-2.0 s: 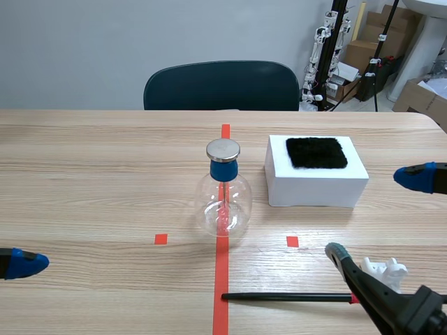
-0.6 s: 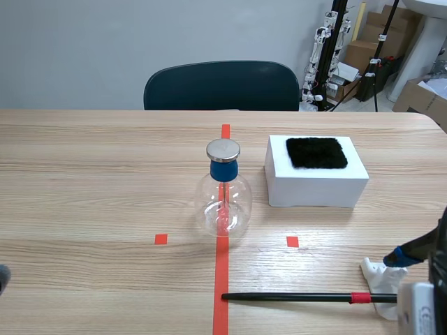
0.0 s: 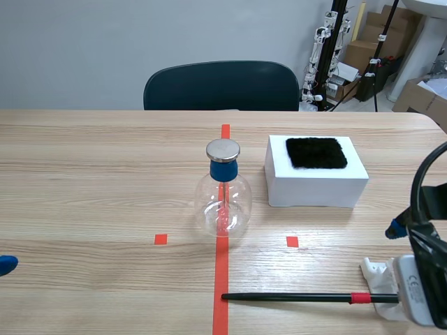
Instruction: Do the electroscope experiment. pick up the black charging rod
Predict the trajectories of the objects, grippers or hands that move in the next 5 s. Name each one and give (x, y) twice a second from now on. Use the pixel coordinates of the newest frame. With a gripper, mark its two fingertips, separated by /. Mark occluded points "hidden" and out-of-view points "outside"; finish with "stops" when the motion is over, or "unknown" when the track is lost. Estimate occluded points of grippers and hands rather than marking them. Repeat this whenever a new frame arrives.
black charging rod with red band: (335, 297) (335, 297) (335, 297) (335, 297) (335, 297) (335, 297) (336, 295) (337, 292) (341, 278) (348, 244) (355, 210)
left gripper: (17, 262)/(38, 334) (30, 261)/(50, 334) (27, 256)/(52, 325) (25, 259)/(52, 329) (24, 261)/(51, 332) stops
right gripper: (386, 234)/(414, 314) (377, 251)/(401, 325) (369, 254)/(392, 332) (358, 266)/(377, 334) (355, 271)/(372, 332) (355, 275)/(369, 328) (357, 279)/(367, 316) (359, 282)/(365, 304) (371, 272)/(374, 285) (399, 239)/(400, 254) (426, 206)/(426, 224)

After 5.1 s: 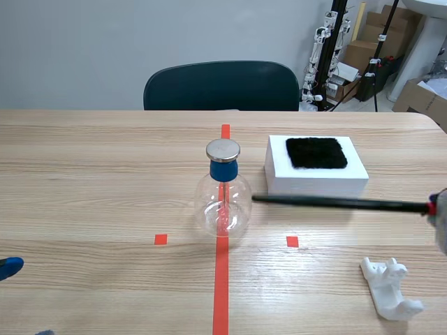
black charging rod with red band: (356, 204) (353, 145) (321, 200) (320, 203) (323, 204) (325, 204) (325, 204) (321, 207) (318, 207) (322, 202) (323, 201)
right gripper: (432, 200)/(431, 218) (436, 175)/(429, 194) (389, 227)/(376, 247) stops

